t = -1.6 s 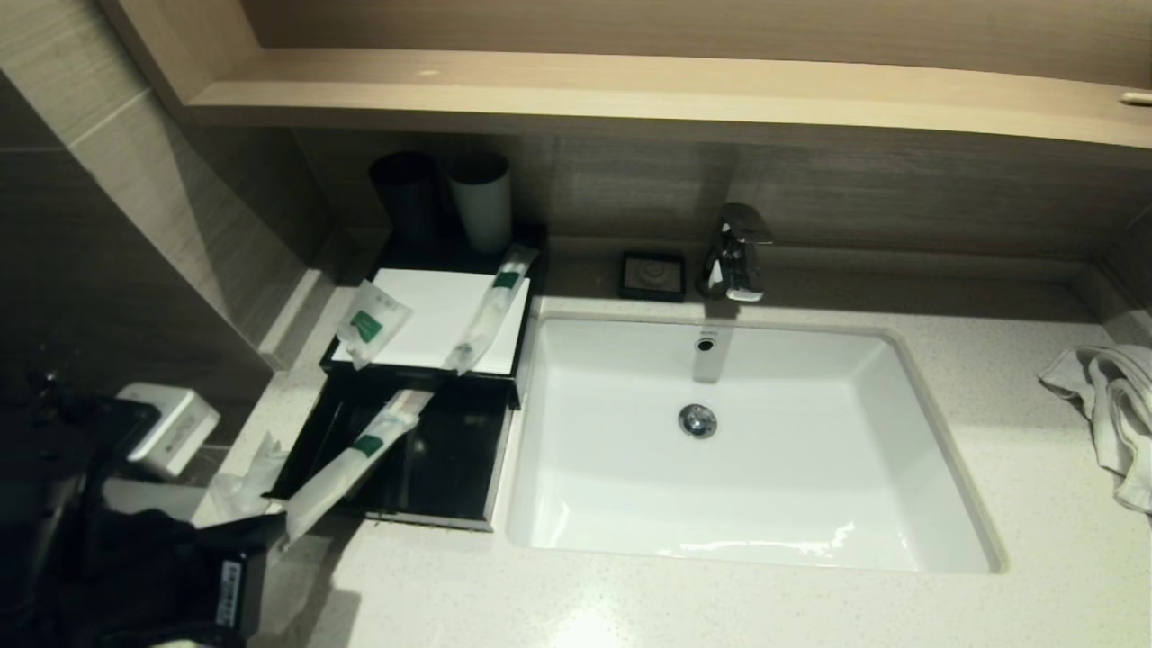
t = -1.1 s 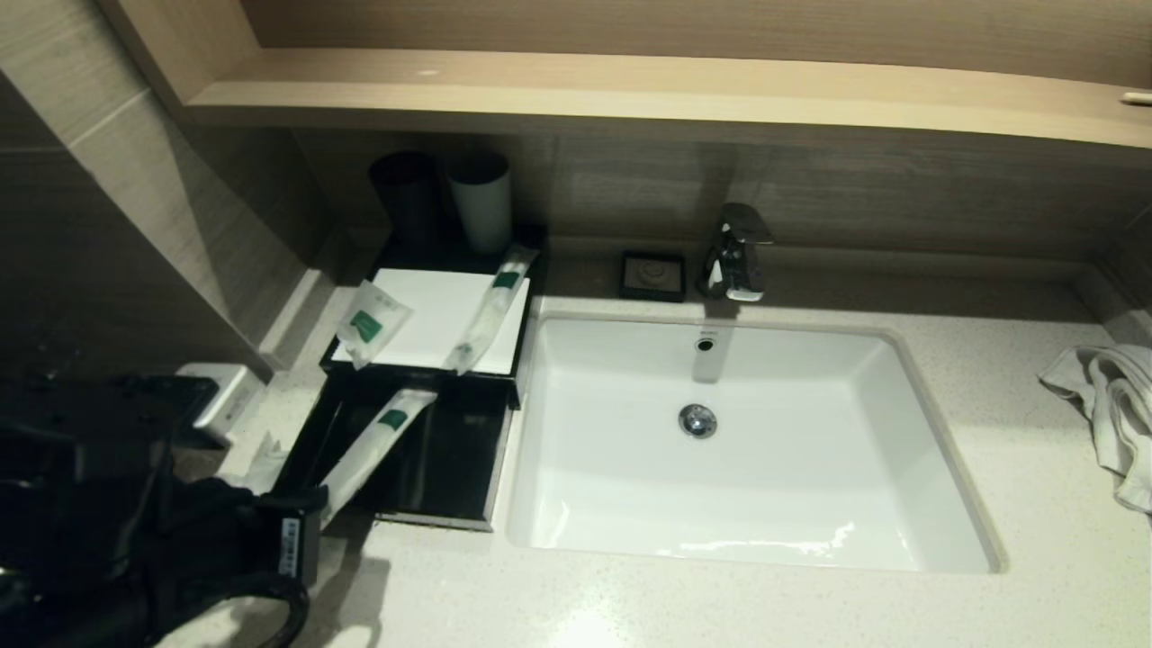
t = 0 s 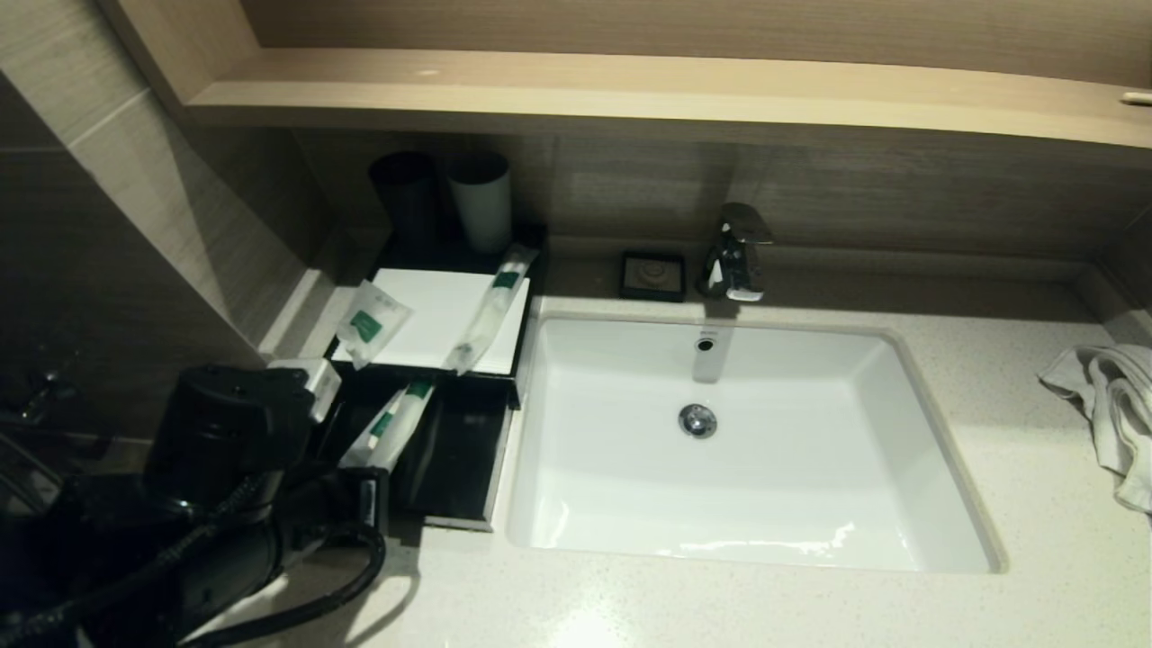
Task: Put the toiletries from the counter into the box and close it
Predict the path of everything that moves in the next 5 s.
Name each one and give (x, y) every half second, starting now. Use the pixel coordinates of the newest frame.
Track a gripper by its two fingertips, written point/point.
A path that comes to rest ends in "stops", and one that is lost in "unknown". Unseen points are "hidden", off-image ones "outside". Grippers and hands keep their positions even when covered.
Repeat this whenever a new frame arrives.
robot's left gripper: (365, 472)/(367, 472) (383, 456)/(385, 456) (389, 446)/(392, 446) (397, 443)/(399, 443) (397, 432)/(399, 432) (368, 430)/(421, 428) (331, 412)/(418, 407) (336, 393)/(405, 389) (413, 375)/(416, 376) (447, 384)/(449, 385) (448, 369)/(451, 370)

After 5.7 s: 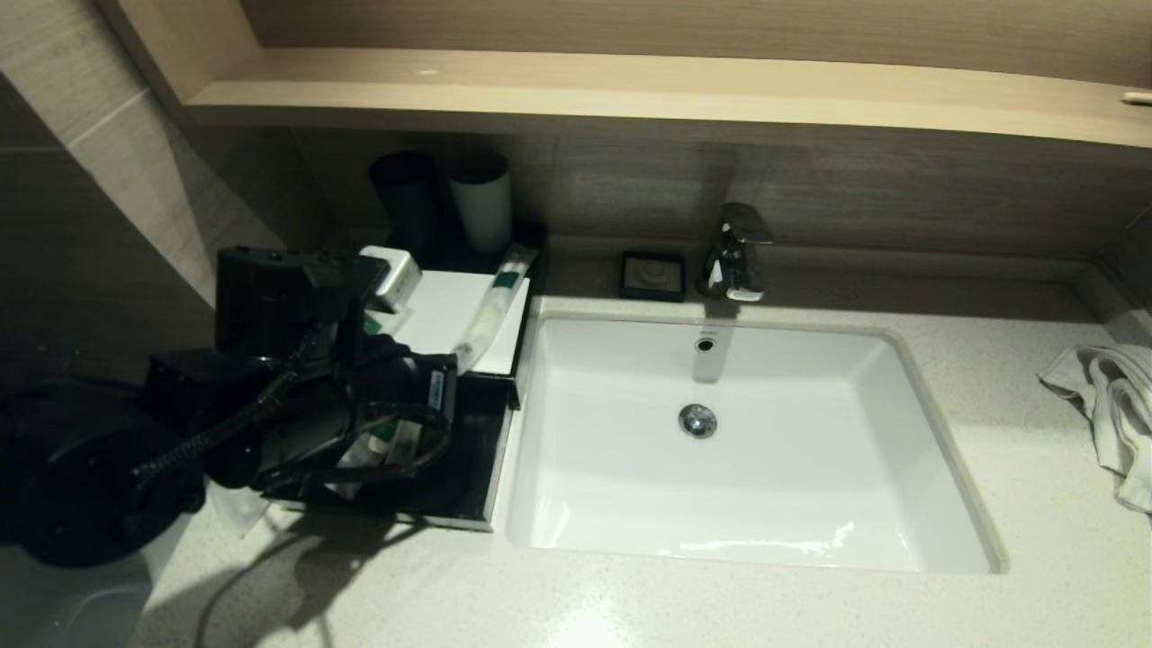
robot's left gripper: (450, 358)/(452, 359) (431, 347)/(475, 359) (422, 336)/(494, 357) (424, 340)/(504, 364) (428, 337)/(511, 361) stops

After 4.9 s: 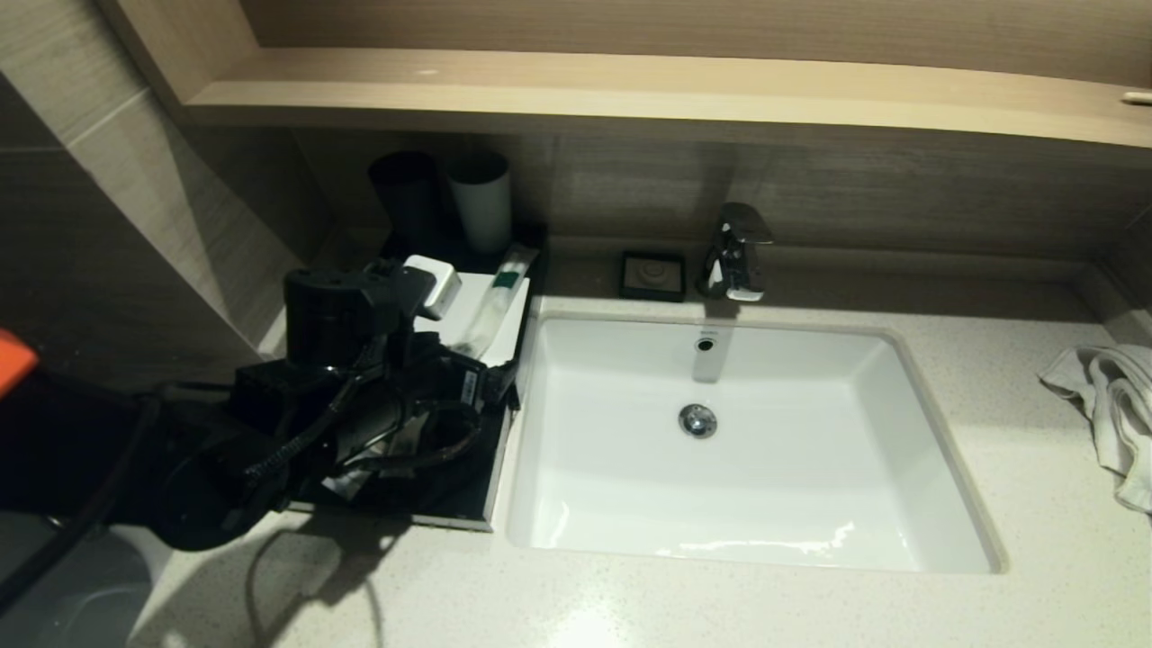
long white toiletry packet with green label: (491, 310) (494, 309) (499, 308) (492, 306) (454, 319) (404, 347) (358, 396) (338, 421) (330, 445) (331, 467) (346, 468)
robot's left gripper: (434, 334)/(516, 363) (452, 339)/(497, 356) (472, 347)/(474, 347) (464, 333)/(466, 334) (418, 343)/(420, 343) (359, 389)/(361, 389) (298, 441)/(300, 442) (266, 475)/(269, 476) (253, 504)/(256, 505) (256, 520)/(259, 522) (283, 521)/(285, 522)

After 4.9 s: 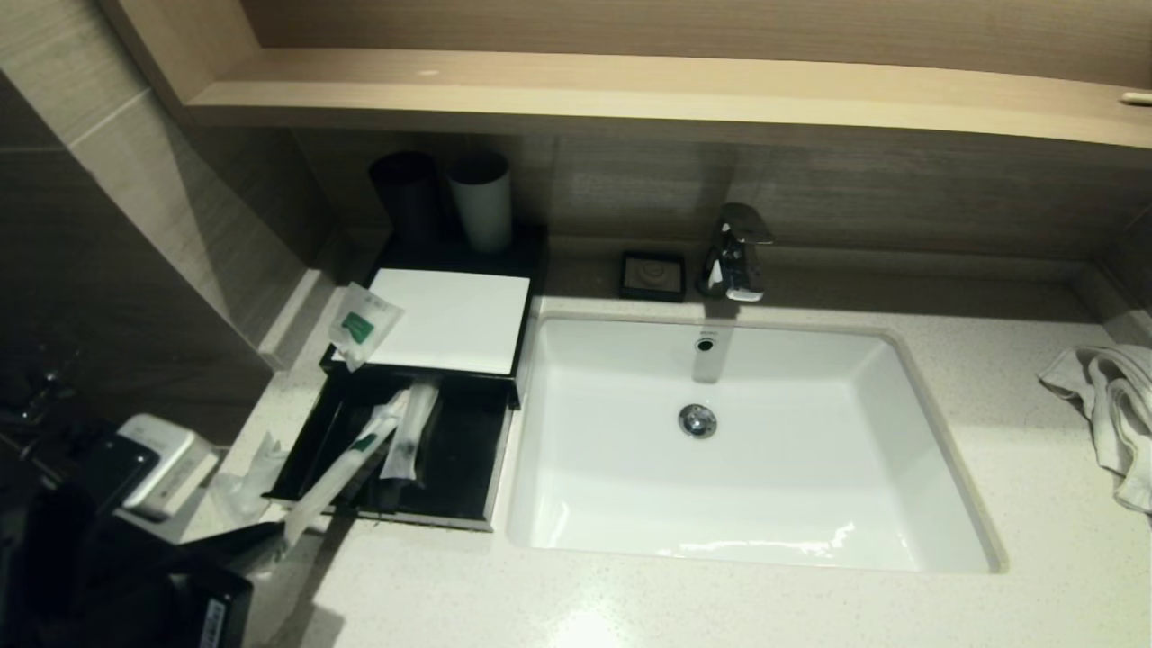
long white toiletry packet with green label: (342, 472) (356, 458) (365, 449) (374, 440) (381, 428) (384, 418) (385, 414) (385, 414) (381, 420) stops
robot's left gripper: (274, 526)/(276, 527) (313, 493)/(315, 494) (335, 494)/(338, 495) (358, 484)/(360, 485) (369, 466)/(371, 467) (375, 453)/(377, 454) (373, 444)/(376, 445) (374, 442)/(377, 442) (343, 420)/(403, 434) (325, 375)/(394, 386) (353, 353)/(355, 353)

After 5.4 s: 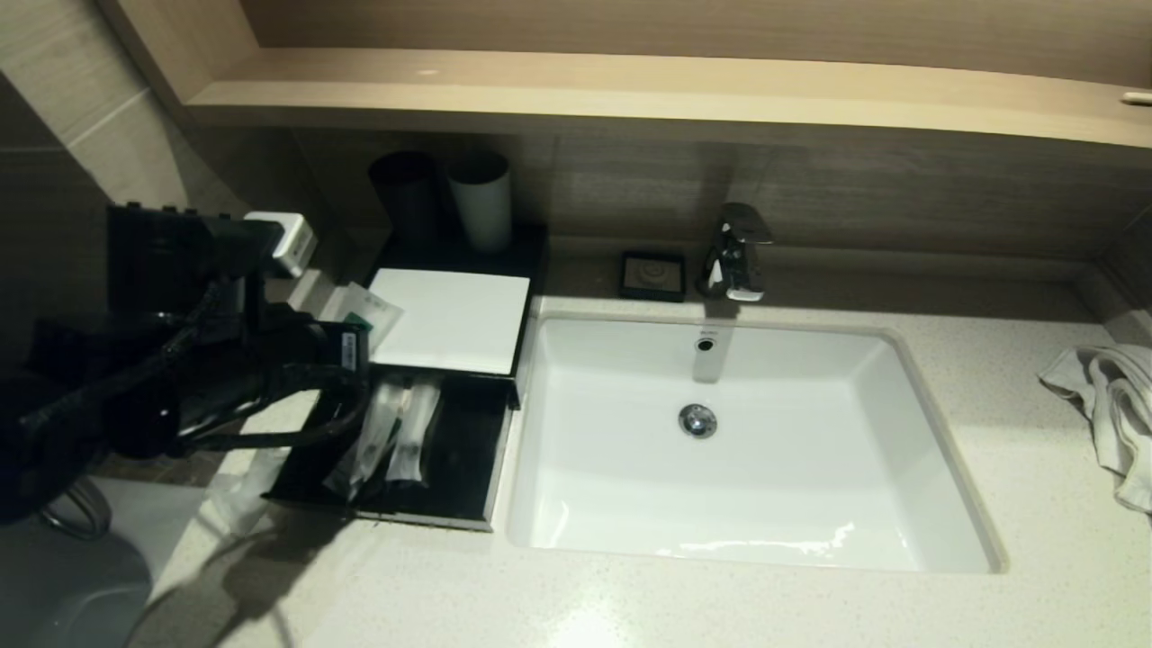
robot's left gripper: (347, 333)/(350, 333) (339, 313)/(342, 313) (335, 309)/(338, 309) (312, 312)/(355, 314) (294, 315)/(373, 318) (295, 323)/(385, 325) (300, 324)/(393, 325) (302, 327)/(396, 324) (306, 313)/(399, 307) (308, 317)/(400, 311) (323, 318)/(385, 313)

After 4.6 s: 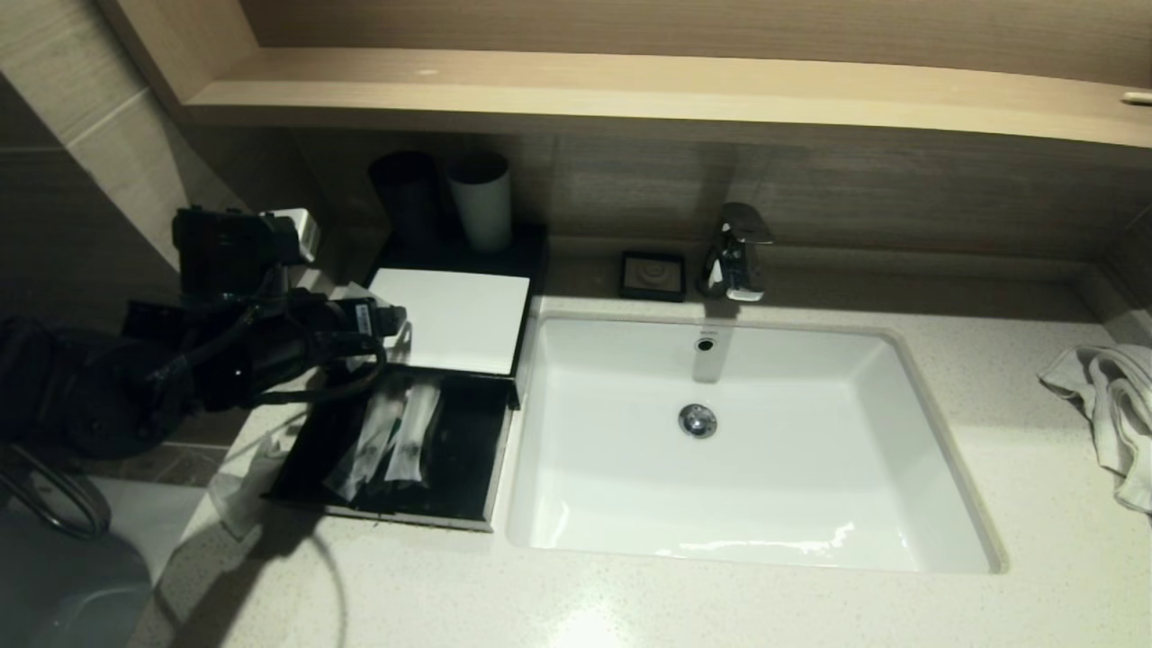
small square sachet with green label: (360, 326) (360, 323) (358, 320) (353, 311) (346, 301) (359, 309) (382, 342) (407, 386) (432, 430) (441, 437) (450, 438)
robot's left gripper: (308, 317)/(400, 311) (329, 319)/(379, 316) (351, 318)/(354, 317) (347, 304)/(350, 304) (339, 298)/(341, 297) (350, 298)/(352, 298) (379, 330)/(382, 330) (389, 387)/(391, 387) (420, 426)/(423, 426) (433, 437)/(435, 437) (443, 438)/(446, 438)

